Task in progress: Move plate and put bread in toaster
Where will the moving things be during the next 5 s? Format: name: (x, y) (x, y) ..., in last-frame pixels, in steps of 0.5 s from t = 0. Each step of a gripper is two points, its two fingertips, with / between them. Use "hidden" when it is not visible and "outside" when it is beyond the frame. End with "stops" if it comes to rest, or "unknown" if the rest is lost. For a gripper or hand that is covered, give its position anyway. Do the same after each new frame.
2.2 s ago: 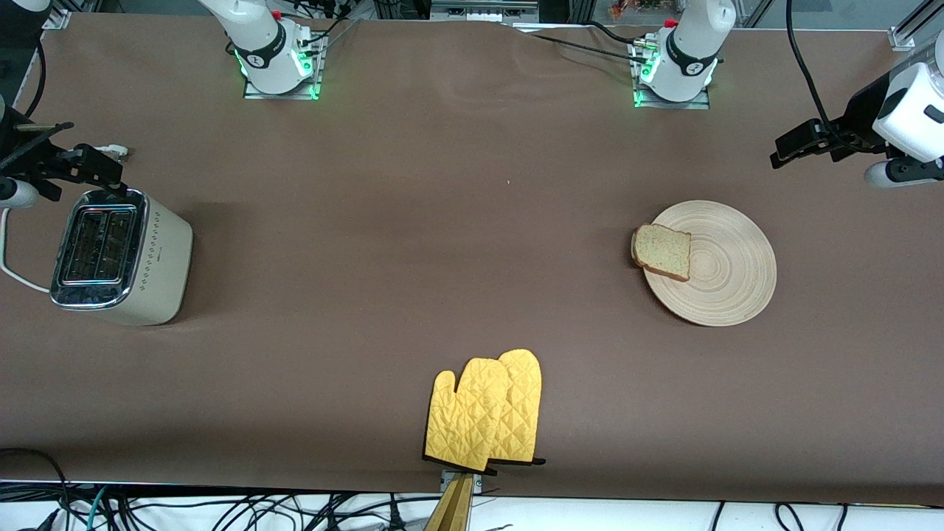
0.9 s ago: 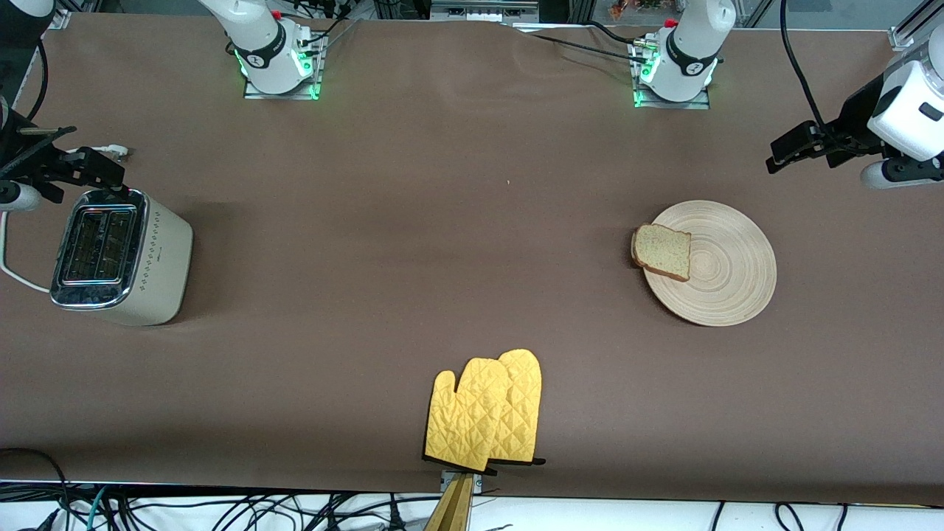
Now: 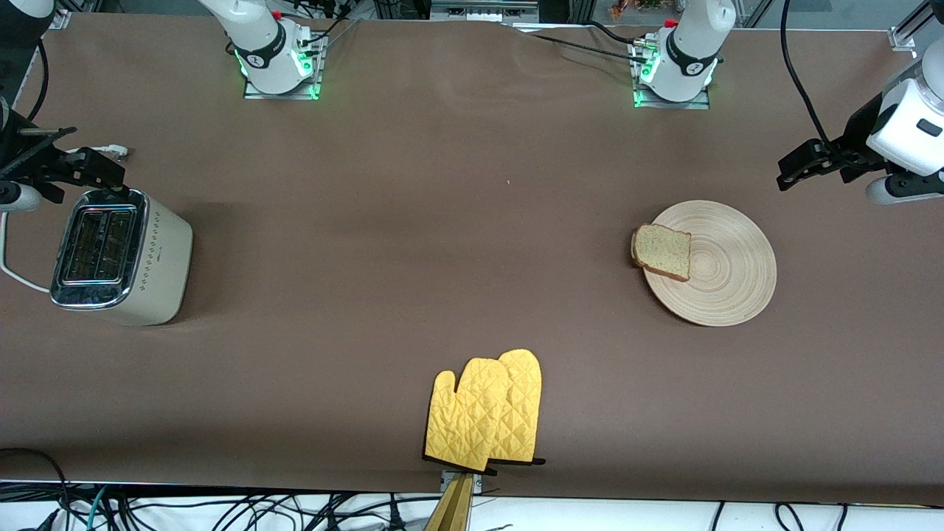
robot's left gripper: (782, 184)/(840, 176) (782, 184)/(840, 176) (782, 184)/(840, 176) (782, 184)/(840, 176) (782, 184)/(840, 176) (794, 202)/(850, 192) (826, 235)/(877, 220) (820, 251)/(870, 240) (843, 246)/(871, 255) (786, 247)/(799, 258) (762, 251)/(768, 263)

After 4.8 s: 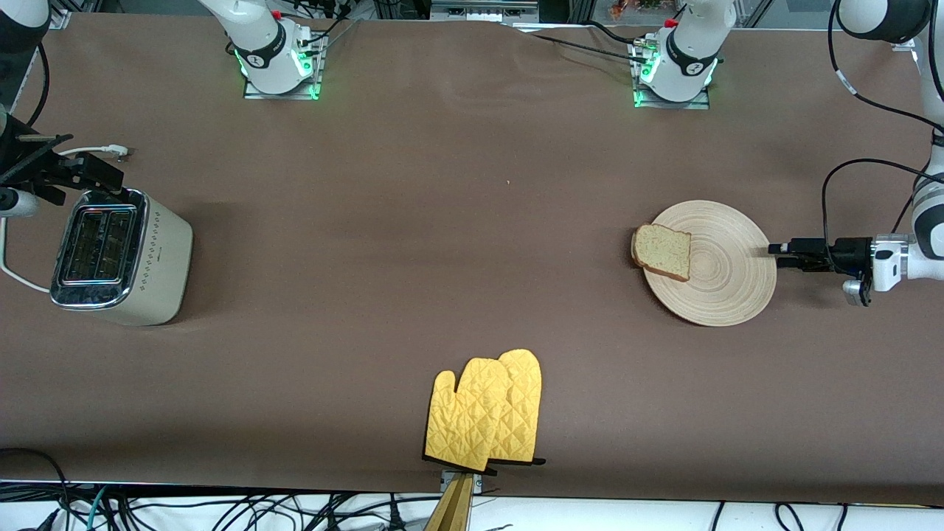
round wooden plate: (710, 263) (709, 262) (709, 262) (704, 262) (667, 273) (623, 281) (548, 276) (485, 273) (458, 274) (430, 274) (428, 276)
slice of bread: (662, 251) (662, 251) (663, 245) (659, 242) (620, 256) (574, 266) (500, 259) (438, 255) (412, 259) (386, 263) (386, 262)
robot's left gripper: (769, 249)/(778, 261) (751, 252)/(755, 263) (742, 255)/(744, 259) (743, 256)/(743, 258) (725, 257)/(726, 259) (665, 270)/(666, 271) (597, 264)/(598, 265) (520, 260)/(521, 261) (469, 254)/(471, 255) (467, 255)/(469, 256) (488, 266)/(495, 268)
robot's right gripper: (65, 200)/(123, 198) (64, 199)/(122, 198) (68, 198)/(125, 196) (69, 198)/(126, 196) (69, 198)/(126, 196) (69, 198)/(126, 196) (70, 198)/(127, 196) (72, 198)/(129, 196) (72, 198)/(129, 196) (80, 200)/(136, 197) (104, 214)/(156, 211)

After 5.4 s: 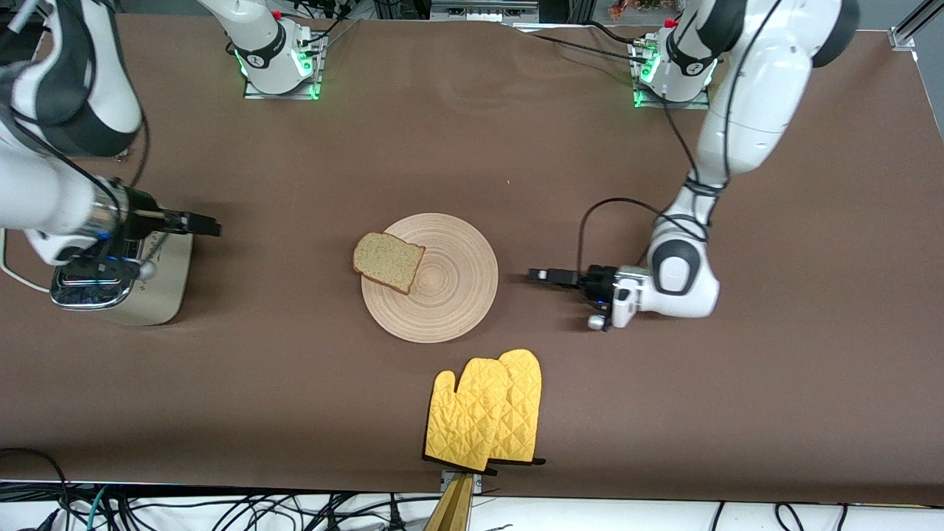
slice of bread: (389, 261) (389, 261) (389, 261) (389, 261) (388, 260) (381, 249) (308, 243) (189, 235) (82, 223) (80, 228) (80, 235)
robot's left gripper: (529, 272)/(538, 276) (633, 254)/(659, 266) (736, 240)/(781, 258) (788, 165)/(847, 172) (776, 167)/(836, 171) (781, 168)/(842, 172) (785, 181)/(847, 184) stops
robot's right gripper: (173, 227)/(217, 230) (273, 250)/(310, 257) (335, 259)/(368, 263) (342, 258)/(374, 261) (359, 259)/(367, 260) (359, 247)/(363, 247) (280, 241)/(283, 241) (156, 233)/(161, 233) (34, 219)/(39, 219) (45, 231)/(51, 230) (46, 240)/(52, 239)

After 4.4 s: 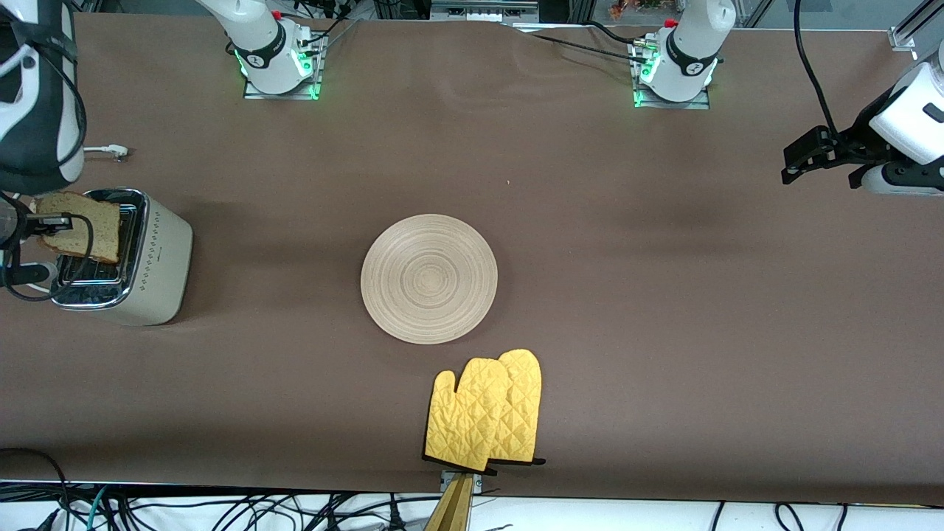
slice of bread: (80, 227) (80, 234) (85, 247) (104, 249) stops
robot's right gripper: (44, 229)/(49, 229) (45, 234)/(50, 234) (53, 253)/(58, 253) (38, 252)/(80, 249) (62, 221)/(116, 215) (47, 217)/(103, 206) (37, 217)/(97, 204) (58, 200)/(117, 191) stops

